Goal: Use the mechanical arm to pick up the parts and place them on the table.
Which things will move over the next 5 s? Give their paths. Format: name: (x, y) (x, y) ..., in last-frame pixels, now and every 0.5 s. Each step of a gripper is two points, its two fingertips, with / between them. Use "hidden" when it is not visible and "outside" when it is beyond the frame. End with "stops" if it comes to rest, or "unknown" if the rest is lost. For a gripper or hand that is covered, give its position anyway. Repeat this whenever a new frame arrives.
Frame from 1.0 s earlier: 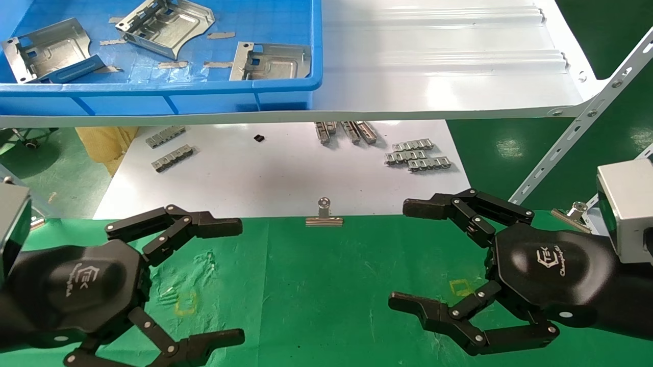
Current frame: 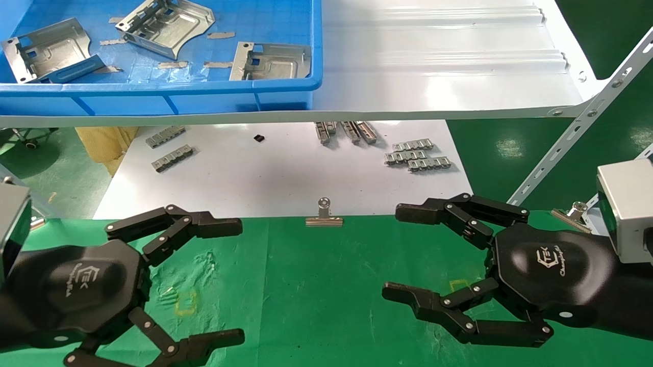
stamped silver metal bracket: (166, 25) (166, 25) (166, 25) (166, 25) (167, 26) (172, 29) (171, 21) (179, 28) (213, 148) (191, 238) (186, 292)
robot's left gripper: (241, 322)/(239, 232) (241, 313)/(237, 224) (242, 91)/(216, 35) outside (180, 4)/outside (173, 9)/outside outside outside (209, 83)/(206, 73) (204, 216)/(204, 208) (196, 266)/(197, 259)
robot's right gripper: (391, 290)/(398, 209) (383, 269)/(388, 223) (380, 251)/(382, 237) (381, 246)/(381, 242) (380, 253)/(382, 236) (384, 273)/(390, 219) (393, 292)/(400, 208) (396, 298)/(403, 205) stops

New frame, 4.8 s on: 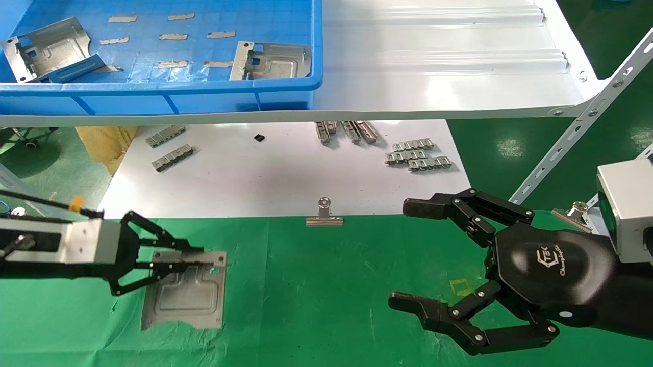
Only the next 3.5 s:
robot's left gripper: (199, 255)/(200, 248) (196, 270)/(197, 262) (199, 262)/(198, 245) (200, 269)/(197, 234) (217, 267)/(210, 218) (230, 264)/(221, 209) (238, 277)/(230, 210) (241, 320)/(238, 231)

